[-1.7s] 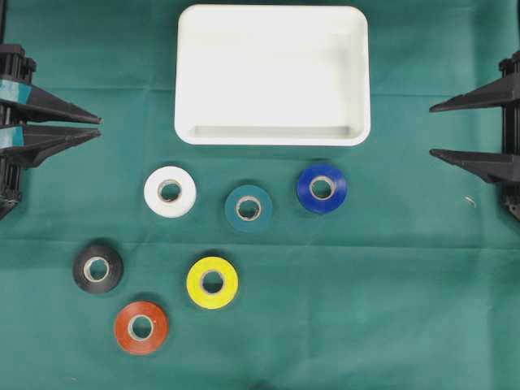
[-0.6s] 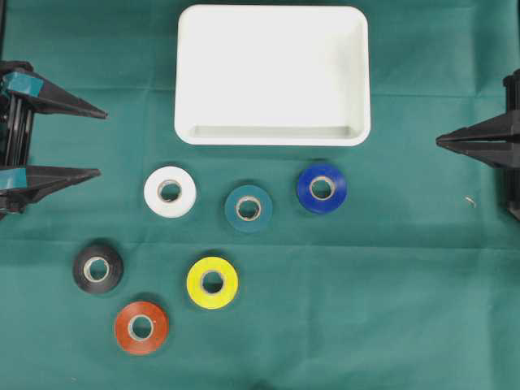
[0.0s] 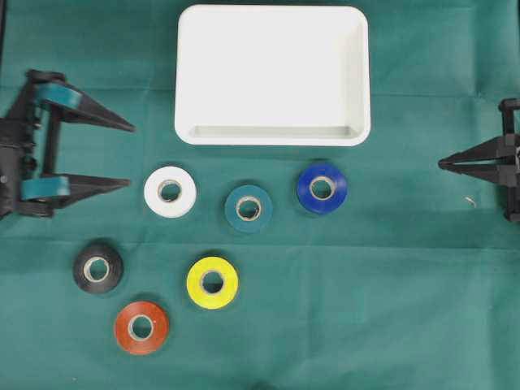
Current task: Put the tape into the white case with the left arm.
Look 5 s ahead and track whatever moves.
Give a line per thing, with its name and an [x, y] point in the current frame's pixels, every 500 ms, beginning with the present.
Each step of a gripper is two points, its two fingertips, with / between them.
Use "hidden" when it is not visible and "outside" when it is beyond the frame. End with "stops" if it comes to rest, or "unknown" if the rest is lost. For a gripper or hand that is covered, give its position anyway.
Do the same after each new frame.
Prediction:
robot's left gripper: [131, 120]/[123, 189] [157, 137]/[150, 202] [169, 146]/[161, 210] [204, 168]/[194, 231] [228, 186]/[218, 246] [243, 194]/[233, 251] [250, 199]/[242, 253] [254, 203]/[246, 255] [256, 208]/[250, 252] [254, 223]/[252, 235] [256, 225]/[253, 238]

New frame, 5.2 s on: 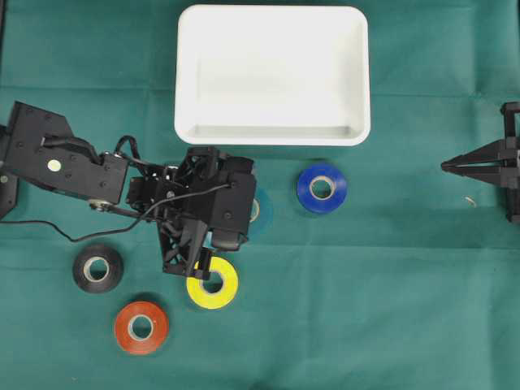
teal tape roll: [248, 210] [234, 156] [239, 92] [252, 68] [259, 64] stops
robot's left gripper: [250, 224]/[247, 238] [240, 167]/[239, 180] [243, 101]/[244, 114] [259, 72]/[260, 84] [267, 67]/[269, 79] [266, 47]/[272, 98] [251, 45]/[257, 98] [226, 89]/[226, 146] [190, 114]/[186, 172] [152, 123]/[146, 181] [149, 146]/[138, 204]

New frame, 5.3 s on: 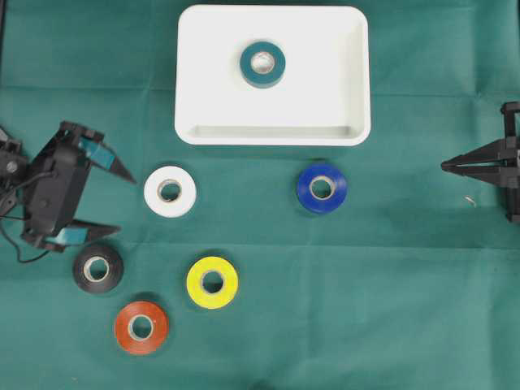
red tape roll: [141, 327] [141, 327] [141, 327] [141, 327] [141, 327] [141, 326] [145, 320] [163, 300] [181, 280] [210, 225] [247, 145]
robot's left gripper: [135, 179]/[115, 234] [109, 228]/[80, 277] [129, 246]/[100, 294] [163, 285]/[131, 330] [172, 290]/[141, 333] [172, 290]/[143, 330] [160, 306]/[152, 318] [173, 324]/[164, 337] [185, 290]/[177, 303] [226, 197]/[222, 212] [255, 111]/[255, 125]

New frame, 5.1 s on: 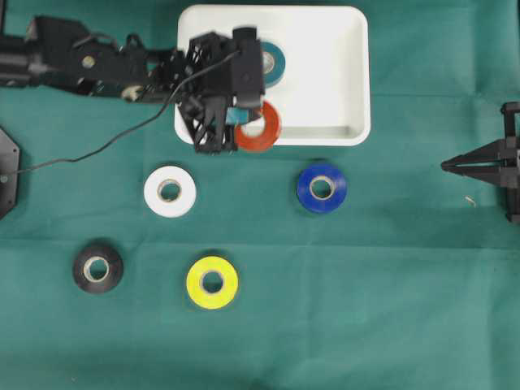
red tape roll: [256, 126] [263, 109] [267, 106] stops
robot's left gripper: [258, 98]/[259, 113] [264, 79]/[266, 93] [264, 62]/[268, 105] [264, 56]/[269, 108] [243, 86]/[243, 143] [200, 114]/[198, 172] [154, 122]/[150, 181] [118, 121]/[115, 181] [114, 122]/[110, 182] [115, 122]/[111, 182] [144, 136]/[138, 194]

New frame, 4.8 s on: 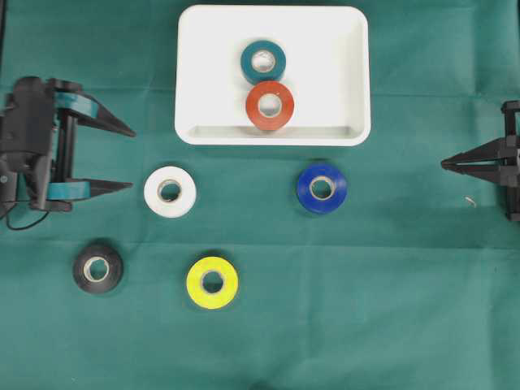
white tape roll: [170, 192] [170, 192] [170, 192] [170, 192] [170, 192] [167, 188] [165, 193] [167, 202] [178, 184] [193, 139] [205, 91]
robot's left gripper: [131, 128]/[126, 188] [153, 146]/[145, 203] [168, 150]/[161, 204] [175, 152]/[170, 203] [173, 146]/[170, 193] [173, 164]/[172, 178] [172, 170]/[171, 184] [175, 178]/[172, 193] [192, 171]/[190, 186] [197, 112]/[198, 127] [211, 66]/[212, 80]

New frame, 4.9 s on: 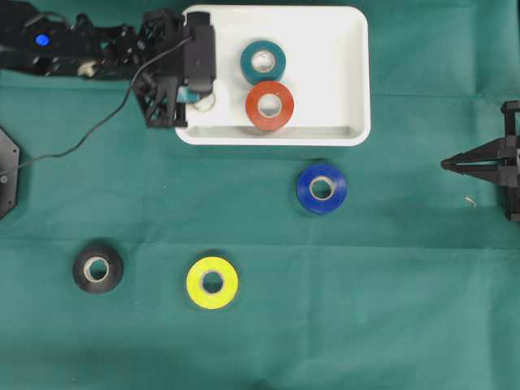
white tape roll: [202, 99] [212, 64] [215, 54] [219, 54] stops
robot's left gripper: [209, 75]/[209, 90] [217, 34]/[218, 48] [217, 25]/[219, 47] [212, 12]/[218, 62] [191, 10]/[197, 65] [159, 31]/[166, 88] [139, 87]/[140, 145] [107, 113]/[105, 172] [99, 117]/[97, 175] [99, 118]/[97, 176] [121, 126]/[116, 184]

